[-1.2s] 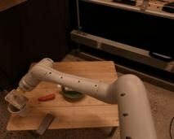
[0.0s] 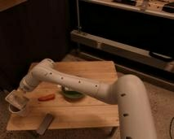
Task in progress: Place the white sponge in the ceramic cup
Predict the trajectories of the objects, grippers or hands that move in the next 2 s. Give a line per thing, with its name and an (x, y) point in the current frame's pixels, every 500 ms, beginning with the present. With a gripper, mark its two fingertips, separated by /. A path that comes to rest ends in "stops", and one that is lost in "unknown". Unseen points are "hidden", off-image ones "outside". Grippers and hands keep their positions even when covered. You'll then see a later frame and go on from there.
robot's right gripper: (18, 94)/(18, 95) (19, 94)/(18, 95) (19, 94)/(18, 96) (20, 90)/(15, 101) (23, 87)/(13, 104)

